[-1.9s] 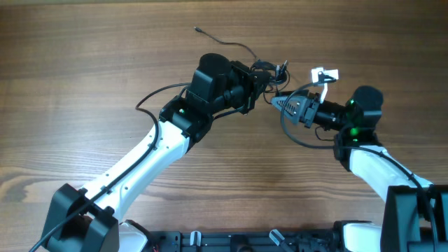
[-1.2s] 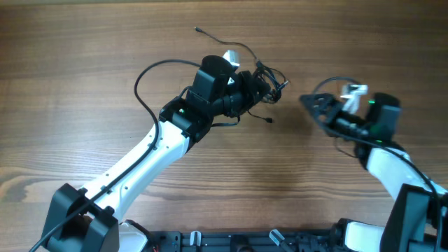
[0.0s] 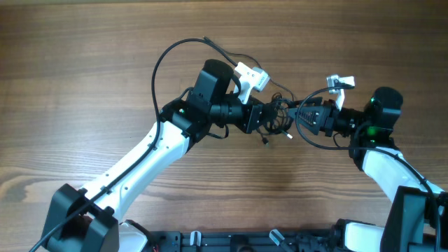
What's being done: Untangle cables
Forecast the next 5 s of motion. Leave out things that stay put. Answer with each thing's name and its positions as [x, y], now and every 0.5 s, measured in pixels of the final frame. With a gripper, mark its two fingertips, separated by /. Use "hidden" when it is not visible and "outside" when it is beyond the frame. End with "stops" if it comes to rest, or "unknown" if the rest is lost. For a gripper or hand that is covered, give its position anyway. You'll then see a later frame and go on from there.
thin black cable: [279, 118] [276, 116] [280, 113] [292, 108] [295, 110] [304, 102] [300, 99] [287, 100] [275, 102] [270, 102] [270, 102]
thin black cable with tag: [266, 94] [265, 94] [267, 94] [274, 92] [268, 94] [252, 88] [245, 87] [245, 89] [245, 91] stops
thick black USB cable: [277, 118] [272, 115] [277, 113] [290, 107] [291, 109] [293, 102] [288, 101] [277, 104] [266, 107] [262, 108] [262, 108]
robot's left gripper: [275, 114]/[276, 114] [274, 111]/[274, 111] [276, 109]/[278, 110] [243, 96]/[272, 87] [278, 109]/[286, 75] [263, 105]/[263, 105] [212, 75]/[212, 75] [235, 89]/[236, 89] [206, 86]/[232, 71] [193, 91]/[221, 77] [164, 98]/[190, 78]
robot's right gripper: [289, 112]/[289, 105] [281, 112]/[284, 105] [275, 108]/[275, 108] [299, 111]/[299, 111] [299, 112]/[299, 112] [334, 90]/[334, 90] [355, 84]/[358, 104] [336, 100]/[352, 118] [342, 108]/[364, 124] [339, 103]/[361, 118] [316, 67]/[340, 80]

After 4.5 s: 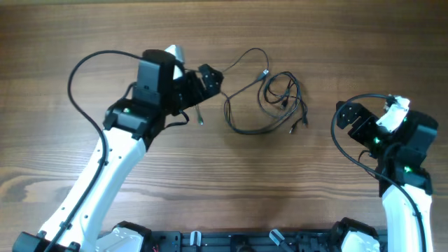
thin black cable: [270, 102] [270, 102] [270, 102] [270, 102] [270, 102] [270, 102] [270, 101] [273, 91] [308, 84] [336, 104] [316, 115]
thin black cable with tag: [245, 92] [242, 92] [241, 92] [241, 92] [241, 92] [241, 92] [241, 92] [241, 92] [241, 90] [239, 100] [236, 104]
thick black USB cable: [262, 108] [262, 108] [262, 108] [262, 108] [262, 108] [262, 108] [262, 108] [262, 108] [262, 106] [249, 114] [242, 115]
robot's left gripper: [193, 91]/[221, 77] [164, 98]/[190, 78] [163, 107]/[190, 86] [163, 109]/[189, 89] [163, 110]/[189, 89] [163, 112]/[189, 92] [163, 112]/[189, 92] [206, 104]/[236, 92] [265, 119]/[290, 117] [215, 115]/[216, 115] [212, 117]/[215, 115]
robot's right gripper: [339, 103]/[361, 118] [316, 67]/[340, 80] [313, 72]/[340, 84] [273, 82]/[286, 89] [281, 75]/[294, 84] [276, 76]/[290, 85] [273, 88]/[274, 88] [307, 10]/[307, 10] outside outside [375, 68]/[375, 68]

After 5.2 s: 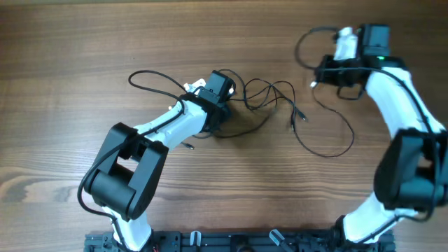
thin black cable: [308, 119] [308, 119] [308, 119] [307, 117] [307, 115] [306, 113] [305, 105] [305, 98] [359, 81] [409, 75] [439, 97]
robot's left gripper: [214, 117]/[218, 115] [208, 117]/[224, 108] [202, 119]/[228, 103] stops
robot's right gripper: [316, 71]/[316, 71] [287, 82]/[296, 79] [304, 80]/[304, 80] [299, 79]/[299, 79] [285, 87]/[293, 82] [303, 82]/[303, 82] [377, 75]/[378, 76] [304, 90]/[318, 92] [312, 84]/[313, 84] outside outside

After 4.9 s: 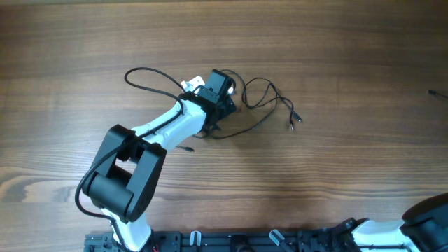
thin black cable: [441, 94] [430, 107] [421, 116] stops
thin black cable with tag: [234, 105] [234, 105] [233, 105] [228, 106] [225, 106] [226, 103] [236, 104] [240, 109] stops
thick black USB cable: [239, 115] [239, 115] [239, 115] [239, 115] [238, 115] [235, 115] [231, 116] [228, 116] stops
robot's left gripper: [199, 121]/[225, 105] [199, 119]/[226, 104] [210, 114]/[236, 99] [168, 90]/[194, 70] [158, 95]/[178, 79] [207, 111]/[223, 104] [221, 110]/[221, 110] [210, 108]/[210, 108] [210, 108]/[210, 108] stops
robot's right gripper: outside outside outside [305, 70]/[321, 87] [245, 90]/[246, 90] [247, 92]/[247, 92] [379, 69]/[382, 70] [274, 97]/[294, 84] [240, 118]/[249, 101] [278, 62]/[283, 57] [242, 118]/[247, 102]

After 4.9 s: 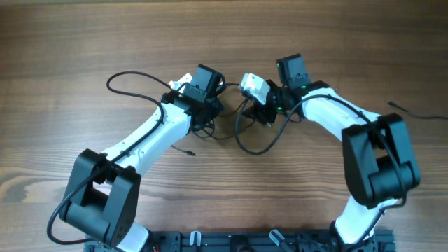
thin black cable with tag: [238, 109] [238, 109] [238, 109] [238, 109] [237, 108] [240, 100] [264, 100] [272, 98] [263, 110] [250, 127] [239, 140]
thick black USB cable: [227, 115] [226, 117] [224, 118] [221, 119] [221, 118] [226, 111] [198, 116] [186, 121] [187, 124] [188, 126] [189, 128]
robot's left gripper: [209, 111]/[209, 111] [209, 111]/[209, 111] [195, 120]/[220, 99] [184, 116]/[204, 91] [204, 116]/[225, 100] [214, 103]/[214, 103] [152, 111]/[152, 111] [119, 119]/[119, 119] [158, 120]/[159, 118] stops
robot's right gripper: [243, 113]/[248, 97] [254, 92]/[254, 92] [250, 114]/[255, 96] [235, 113]/[236, 97] [246, 87]/[246, 87] [299, 60]/[300, 60] outside outside [288, 91]/[288, 91] [232, 134]/[236, 136] [218, 127]/[233, 141]

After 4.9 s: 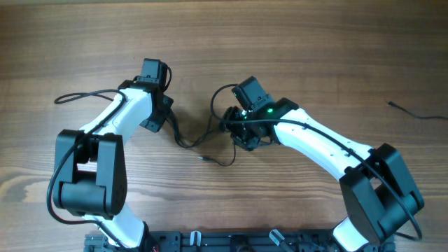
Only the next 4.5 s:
thin black cable with tag: [239, 140] [236, 138] [294, 113] [374, 64] [438, 46] [428, 53] stops
thick black USB cable: [189, 128] [188, 128] [192, 124] [196, 122] stops
robot's left gripper: [159, 119]/[159, 119] [158, 119]/[159, 118] [158, 121]/[158, 121] [142, 135]/[160, 111] [142, 135]/[160, 111] [142, 136]/[160, 111] [142, 135]/[161, 110] [142, 136]/[161, 111] [143, 131]/[166, 110] [186, 120]/[199, 108]
robot's right gripper: [217, 129]/[234, 141] [212, 131]/[225, 145] [274, 98]/[274, 99] [402, 39]/[403, 40] outside [429, 67]/outside outside [422, 112]/outside [414, 105]/outside [417, 96]/outside

